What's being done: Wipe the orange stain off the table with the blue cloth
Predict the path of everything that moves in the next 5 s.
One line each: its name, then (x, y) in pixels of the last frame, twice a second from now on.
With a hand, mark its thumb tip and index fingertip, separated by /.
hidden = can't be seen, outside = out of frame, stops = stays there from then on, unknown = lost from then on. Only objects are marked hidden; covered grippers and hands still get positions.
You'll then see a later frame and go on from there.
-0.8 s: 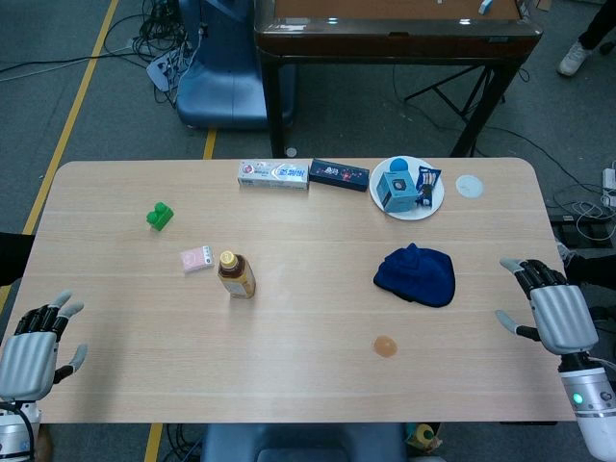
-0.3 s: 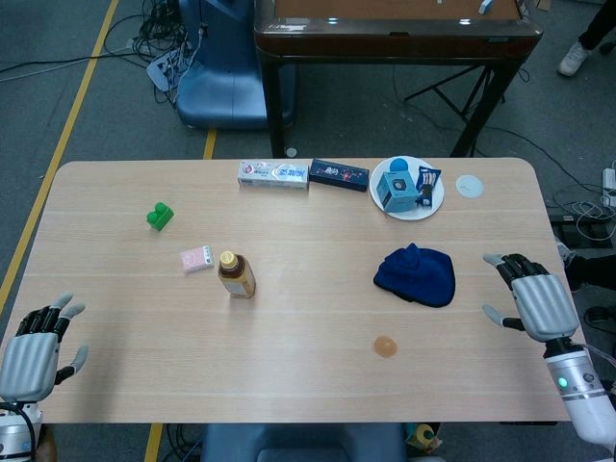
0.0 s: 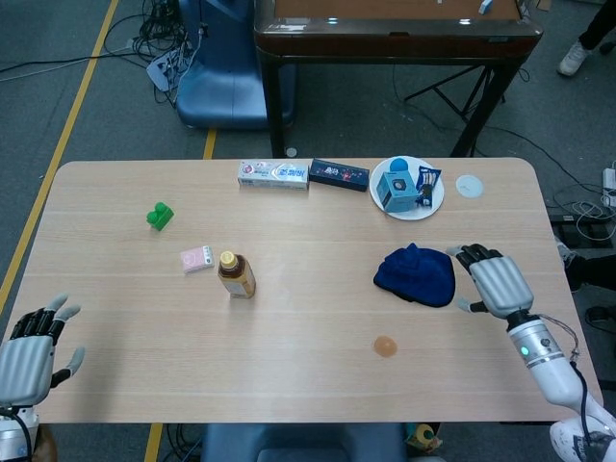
blue cloth: (416, 275) (416, 275) (414, 277) (393, 291) (371, 328) (372, 355) (383, 338) (382, 341) (384, 365) (400, 352) (408, 331)
left robot hand: (82, 347)/(80, 307) (77, 352)/(73, 311) stops
right robot hand: (457, 301)/(447, 251) (431, 291)/(423, 244) (419, 282)/(415, 251) (395, 292)/(391, 268) (373, 329)/(365, 305) (375, 357)/(364, 332) (385, 337)/(377, 313) (385, 341)/(376, 317) (391, 368)/(380, 345) (406, 350)/(395, 328) (413, 331)/(402, 308)

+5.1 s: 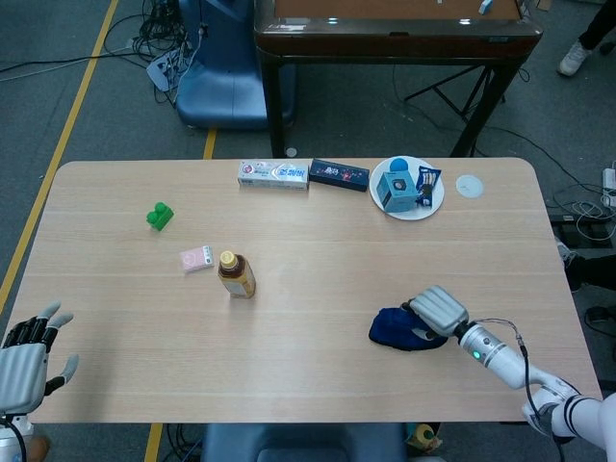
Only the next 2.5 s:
blue cloth: (408, 328) (375, 373) (356, 296) (356, 286) stops
right robot hand: (413, 329)/(402, 307) (376, 374)/(364, 351) (362, 301)/(354, 276) (367, 285)/(349, 244) (407, 288)/(391, 232) (465, 304)/(459, 244)

